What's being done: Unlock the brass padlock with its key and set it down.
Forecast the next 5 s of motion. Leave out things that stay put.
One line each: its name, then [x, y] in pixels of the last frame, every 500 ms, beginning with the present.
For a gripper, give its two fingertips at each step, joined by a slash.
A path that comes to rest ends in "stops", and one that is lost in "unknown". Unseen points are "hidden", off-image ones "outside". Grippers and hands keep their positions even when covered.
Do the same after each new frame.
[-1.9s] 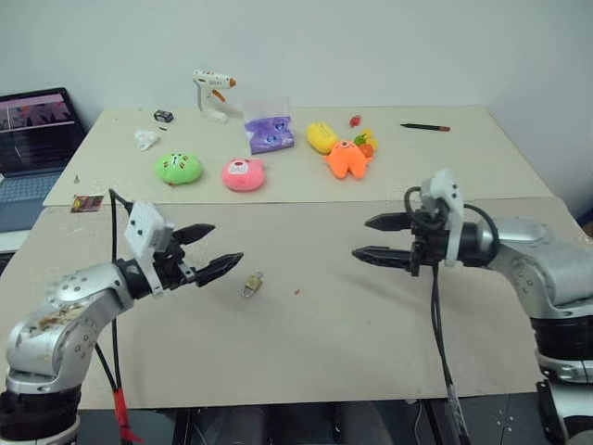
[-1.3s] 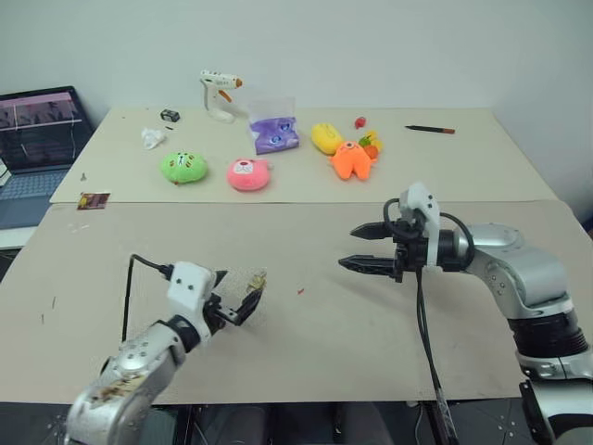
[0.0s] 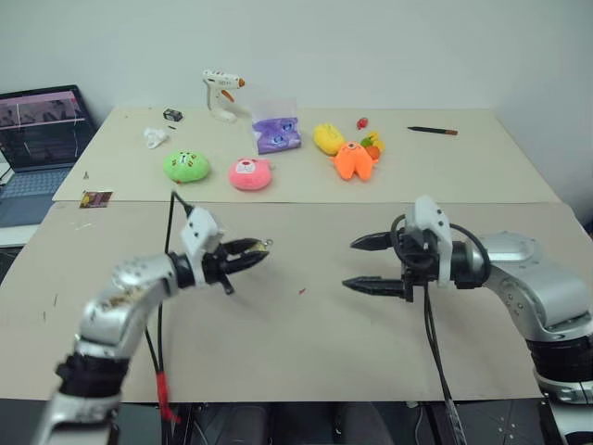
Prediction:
brass padlock: [254, 248] [264, 236] [287, 275] [293, 279] [296, 271] [299, 264] [301, 258] [300, 255] stops
small silver key: [268, 243] [280, 231] [304, 269] [310, 274] [312, 267] [315, 260] [317, 254] [316, 252] stops
left gripper: [261, 242]/[269, 252] [275, 225]/[277, 240] [296, 264]/[300, 277] [303, 268]/[306, 282] [306, 261]/[310, 276] [310, 255]/[314, 269] [312, 248]/[315, 263] [311, 246]/[314, 260] stops
right gripper: [350, 245]/[342, 283] [339, 273]/[335, 296] [336, 259]/[330, 278] [325, 264]/[322, 285] [321, 260]/[318, 274] [316, 257]/[315, 263] [315, 252]/[314, 255] [314, 252]/[313, 256] [315, 259]/[313, 269] [314, 260]/[311, 273] [314, 253]/[311, 267]

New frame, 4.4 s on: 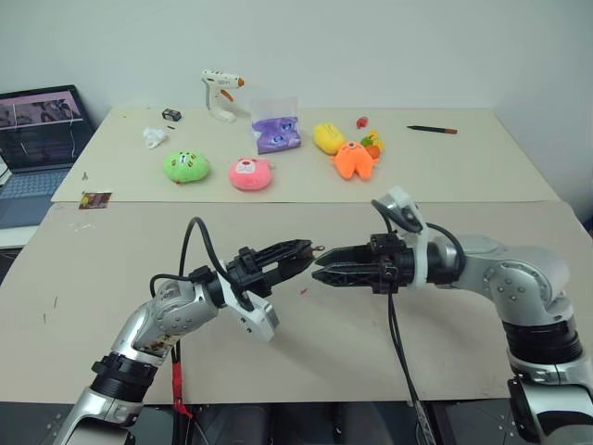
brass padlock: [300, 252] [300, 252] [299, 252] [298, 252] [299, 252] [299, 253] [299, 253] [298, 254] [302, 247] [306, 241] [309, 235]
small silver key: [318, 248] [317, 248] [316, 248] [316, 248] [317, 248] [318, 248] [317, 248] [317, 248] [321, 242] [325, 237] [330, 232]
left gripper: [311, 242]/[314, 257] [310, 242]/[313, 257] [309, 241]/[312, 257] [309, 241]/[310, 259] [309, 241]/[311, 259] [309, 242]/[312, 260] [309, 244]/[312, 261] [308, 245]/[311, 261] [283, 234]/[293, 258] [259, 224]/[276, 255] [253, 222]/[271, 251]
right gripper: [314, 261]/[311, 274] [314, 255]/[311, 268] [314, 248]/[311, 263] [312, 243]/[309, 258] [310, 242]/[304, 260] [308, 243]/[302, 259] [306, 245]/[302, 258] [304, 247]/[300, 257] [307, 241]/[304, 250] [310, 235]/[309, 242] [313, 230]/[313, 236]

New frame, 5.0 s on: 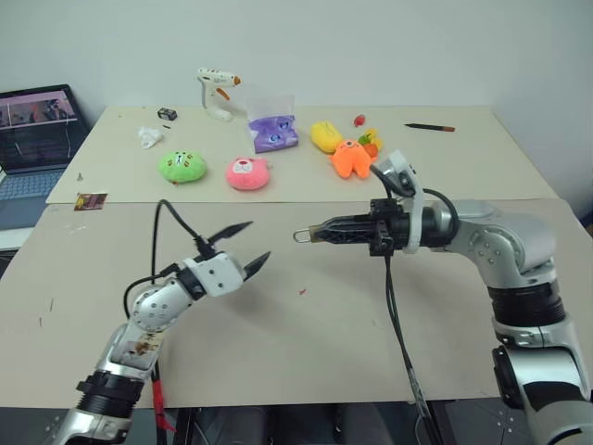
brass padlock: [309, 235] [308, 243] [309, 248] [312, 248] [315, 248] [318, 249] [321, 266] [322, 260] [331, 249] [340, 252] [337, 255]
small silver key: [330, 232] [329, 240] [330, 244] [332, 245] [335, 247] [337, 248] [340, 265] [341, 258] [350, 245] [360, 248] [356, 251]
left gripper: [253, 222]/[271, 251] [295, 247]/[302, 258] [309, 253]/[311, 257] [309, 261]/[311, 263] [308, 257]/[310, 260] [309, 254]/[312, 257] [310, 251]/[313, 254] [314, 250]/[316, 253] stops
right gripper: [313, 230]/[313, 236] [316, 237]/[314, 244] [318, 240]/[316, 248] [320, 241]/[318, 249] [323, 242]/[322, 250] [326, 243]/[324, 251] [330, 258]/[327, 268] [332, 251]/[329, 261] [340, 240]/[338, 248] [350, 242]/[348, 252] [347, 244]/[345, 255]

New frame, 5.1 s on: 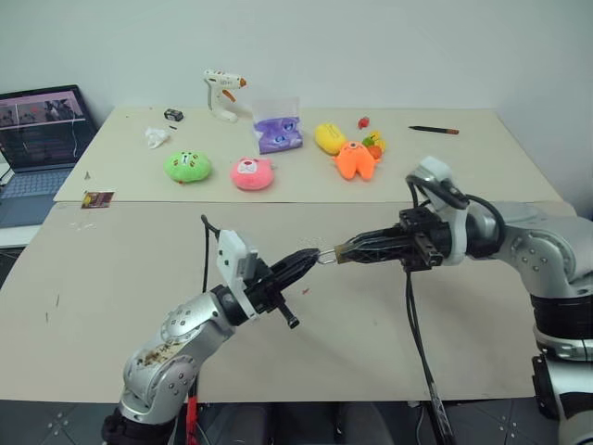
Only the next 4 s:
brass padlock: [335, 255] [327, 256] [332, 256] [337, 263] [327, 231] [323, 280] [332, 279] stops
small silver key: [354, 251] [347, 250] [350, 251] [355, 262] [343, 233] [338, 278] [347, 281] stops
left gripper: [318, 248]/[321, 252] [327, 258]/[330, 262] [330, 249]/[333, 255] [324, 248]/[327, 252] [257, 216]/[278, 253] [268, 222]/[297, 272] [262, 222]/[293, 270] [210, 212]/[246, 248] [167, 190]/[208, 211]
right gripper: [345, 244]/[343, 255] [338, 243]/[335, 255] [341, 244]/[338, 255] [345, 256]/[343, 265] [331, 229]/[330, 233] [326, 275]/[325, 280] [351, 280]/[347, 287] [410, 273]/[395, 289] [391, 224]/[369, 245]

